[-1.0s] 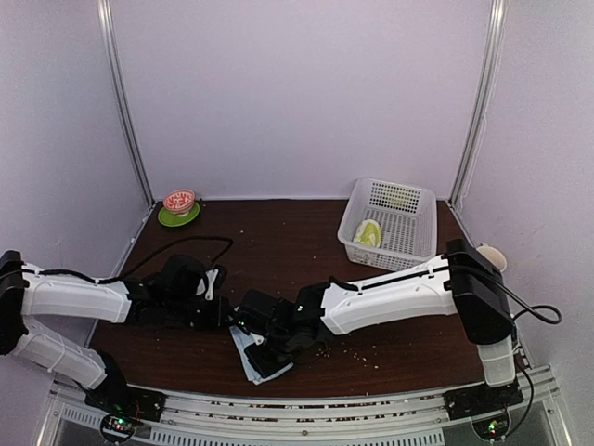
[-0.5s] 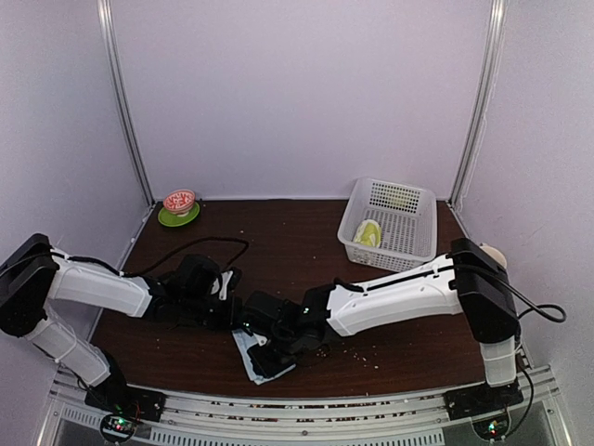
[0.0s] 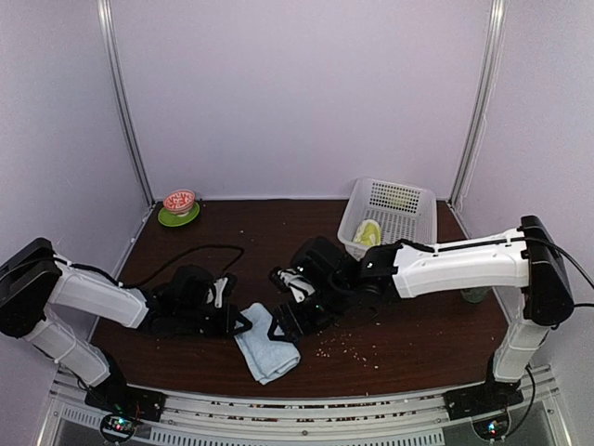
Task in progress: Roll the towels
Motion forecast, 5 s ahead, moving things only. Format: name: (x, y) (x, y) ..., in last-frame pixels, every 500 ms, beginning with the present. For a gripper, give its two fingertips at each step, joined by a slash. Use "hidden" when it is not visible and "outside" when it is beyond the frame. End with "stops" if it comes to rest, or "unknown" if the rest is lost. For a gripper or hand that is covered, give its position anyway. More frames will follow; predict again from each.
light blue towel: (265, 343) (264, 344) (262, 344) (273, 322) (343, 210) (373, 210) (388, 217) (390, 221) (388, 215) (391, 224) (402, 233)
left gripper: (251, 323)/(249, 329) (250, 324)/(248, 330) (249, 325)/(246, 330) (229, 315)/(227, 320) (210, 296)/(208, 301) (223, 296)/(222, 300) (233, 297)/(231, 302) (237, 298)/(235, 303) (238, 298)/(236, 302) stops
right gripper: (270, 336)/(284, 339) (267, 341)/(277, 341) (263, 346)/(271, 343) (273, 324)/(278, 319) (342, 212)/(346, 208) (372, 209)/(376, 206) (386, 216)/(391, 213) (388, 221)/(392, 218) (387, 213)/(392, 210) (389, 226)/(393, 224) (398, 239)/(403, 237)

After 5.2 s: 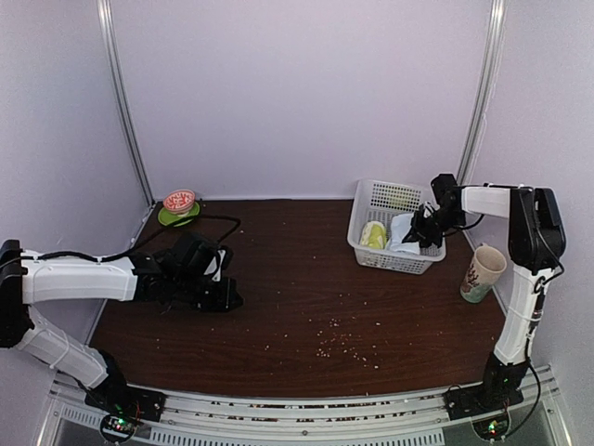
left gripper: (243, 299)/(241, 304) (245, 299)/(243, 304) (245, 303)/(243, 308) (243, 300)/(241, 305) (229, 267)/(227, 272) (189, 239)/(187, 248) (163, 230)/(160, 242) (164, 230)/(160, 242) stops
right gripper: (402, 242)/(407, 240) (394, 247)/(407, 247) (390, 251)/(411, 255) (393, 234)/(414, 240) (405, 203)/(413, 223) (403, 247)/(412, 268) (390, 271)/(399, 292) (376, 259)/(380, 277) (365, 239)/(368, 257) (393, 232)/(392, 252) (441, 234)/(433, 257)

